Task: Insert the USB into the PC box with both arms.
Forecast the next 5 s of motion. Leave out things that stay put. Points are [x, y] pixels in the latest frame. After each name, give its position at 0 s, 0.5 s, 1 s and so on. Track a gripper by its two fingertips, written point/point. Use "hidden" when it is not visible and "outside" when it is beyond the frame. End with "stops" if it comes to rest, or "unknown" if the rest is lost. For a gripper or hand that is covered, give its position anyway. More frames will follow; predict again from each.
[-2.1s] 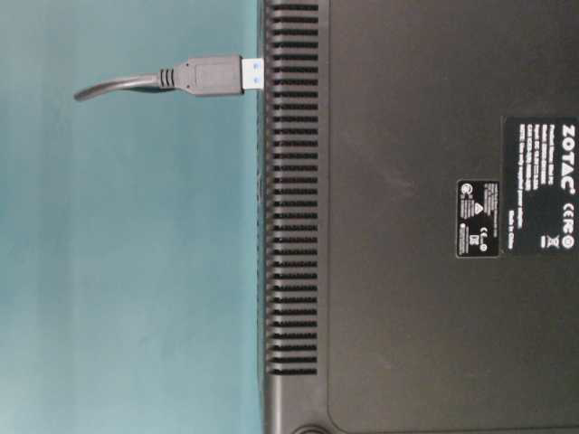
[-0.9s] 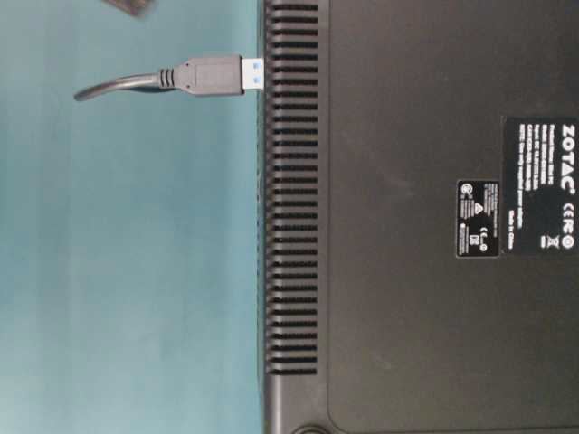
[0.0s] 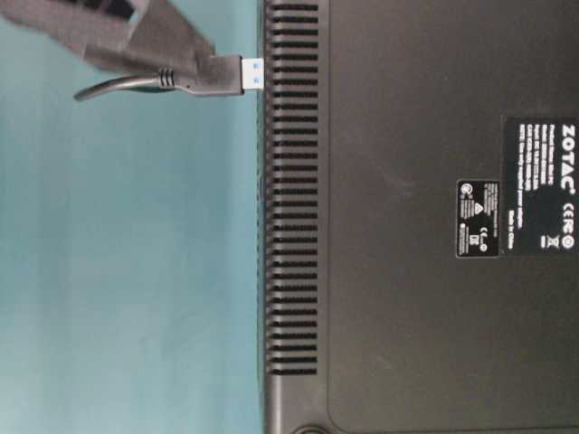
black USB cable plug: [214, 76] [214, 76] [213, 76] [188, 88] [157, 118] [176, 146] [194, 175] [205, 191] [206, 189] [209, 187] [220, 186]
black robot gripper: [211, 60]/[190, 67] [215, 100]/[202, 86] [209, 94]/[204, 89] [183, 104]/[180, 100] [153, 132]/[150, 129] [171, 158]/[169, 157] [189, 185]/[188, 186] [202, 200]/[202, 202] [208, 198]/[209, 199] [215, 196]/[217, 197] [228, 195]/[231, 198]

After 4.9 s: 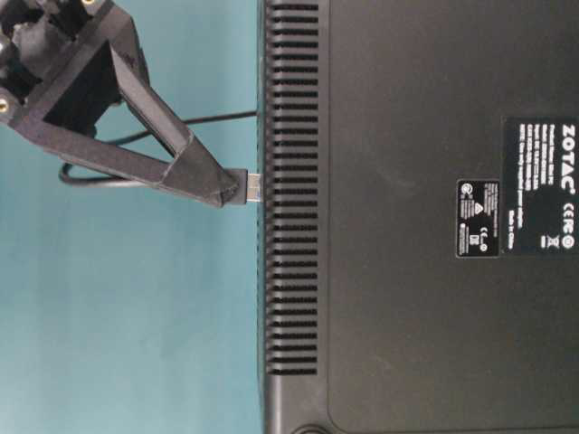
black robot gripper: [227, 194]/[231, 197] [230, 197]/[234, 200] [225, 193]/[233, 195] [211, 189]/[223, 189] [194, 194]/[200, 196] [177, 200]/[176, 203] [172, 203]/[170, 206] [177, 203]/[176, 207] [182, 203]/[182, 207] [190, 199]/[191, 202] [199, 195]/[201, 196]

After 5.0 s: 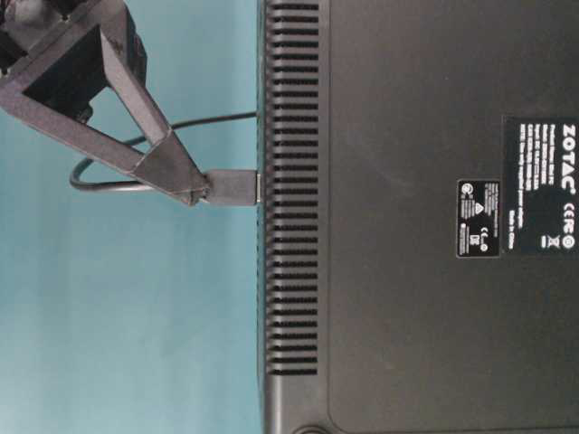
black robot gripper: [199, 194]/[201, 196] [202, 194]/[204, 196] [203, 199]/[205, 201] [205, 202]/[207, 205] [206, 202]/[209, 204] [206, 203]/[208, 205] [207, 201]/[209, 204] [207, 201]/[210, 204] [206, 203]/[209, 205] [201, 191]/[222, 200] [143, 168]/[138, 168]

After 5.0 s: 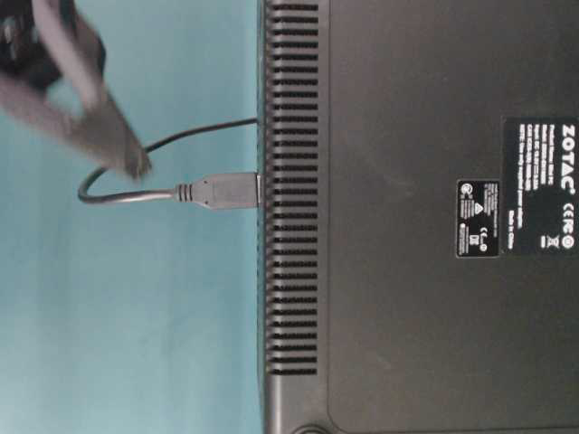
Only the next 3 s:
black robot gripper: [143, 169]/[138, 169] [140, 106]/[135, 104] [136, 43]/[131, 40] [133, 9]/[128, 5] outside outside outside

